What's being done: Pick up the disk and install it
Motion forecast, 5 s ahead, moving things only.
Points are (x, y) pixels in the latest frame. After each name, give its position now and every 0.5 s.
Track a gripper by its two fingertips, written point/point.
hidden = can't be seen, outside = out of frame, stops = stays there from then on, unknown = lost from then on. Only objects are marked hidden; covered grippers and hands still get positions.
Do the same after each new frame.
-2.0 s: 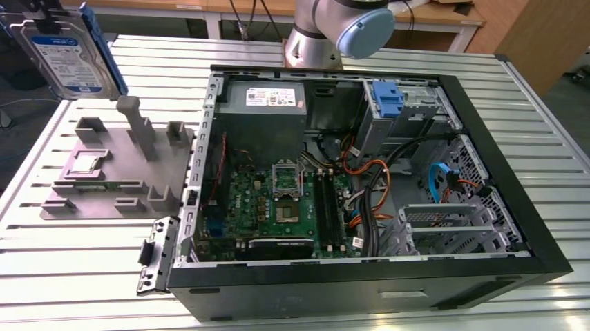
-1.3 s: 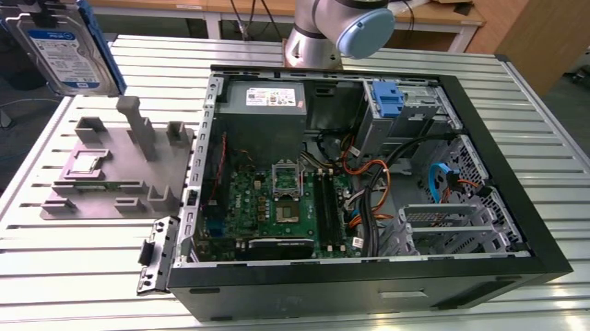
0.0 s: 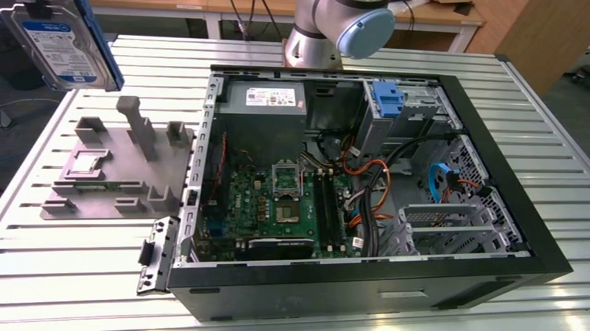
hard disk in blue caddy: (64, 45) (64, 44) (63, 44) (63, 43) (62, 42) (61, 40) (60, 38) (59, 36) (58, 35) (57, 33) (56, 30)
gripper: (51, 7)/(43, 18) (51, 7)/(43, 17) (51, 6)/(43, 17) (51, 6)/(43, 16) (50, 5)/(42, 15) (49, 2)/(41, 12) outside/(39, 10) outside/(38, 8) outside/(37, 7) outside/(36, 5) outside/(33, 0)

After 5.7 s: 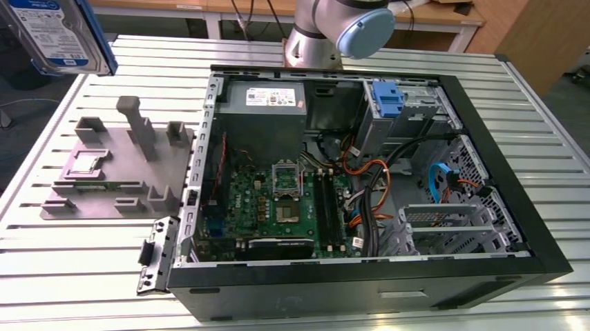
hard disk in blue caddy: (54, 26) (53, 24) (52, 22) (51, 21) (50, 19) (50, 17) (49, 15) (47, 13) (46, 10) stops

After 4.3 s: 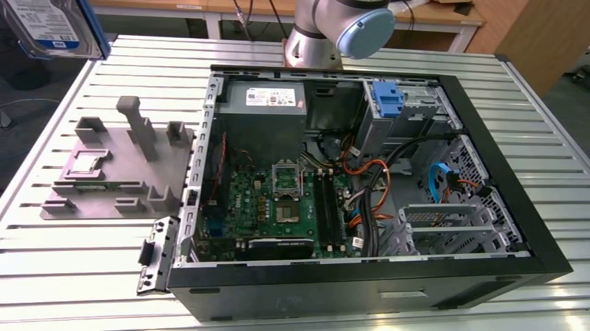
hard disk in blue caddy: (45, 8) (44, 7) (43, 6) (42, 5) (41, 4) (44, 4) (48, 4) (53, 4) (58, 4) (64, 4) (67, 4)

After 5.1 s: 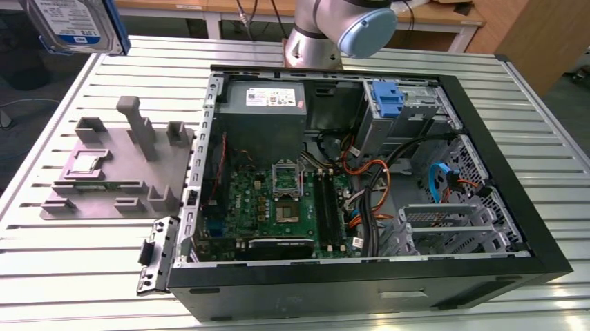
hard disk in blue caddy: (67, 4) (70, 4) (72, 4) (74, 4) (77, 4) (79, 4) (82, 4) (87, 4) (93, 4) (100, 5) (104, 5)

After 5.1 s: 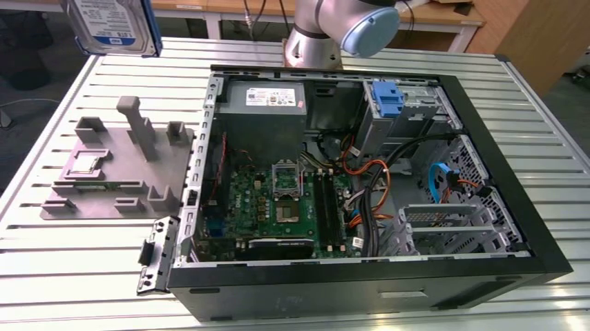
hard disk in blue caddy: (105, 5) (107, 5) (108, 5) (108, 5) (109, 5) (116, 5) (123, 5) (129, 5) (136, 5) (143, 6) (151, 6)

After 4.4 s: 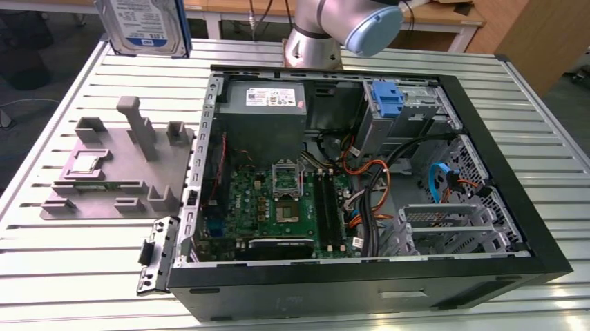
hard disk in blue caddy: (141, 6) (149, 6) (157, 6) (165, 6) (173, 6) (180, 6) (188, 6) (195, 7) (200, 7) (205, 7) (211, 7)

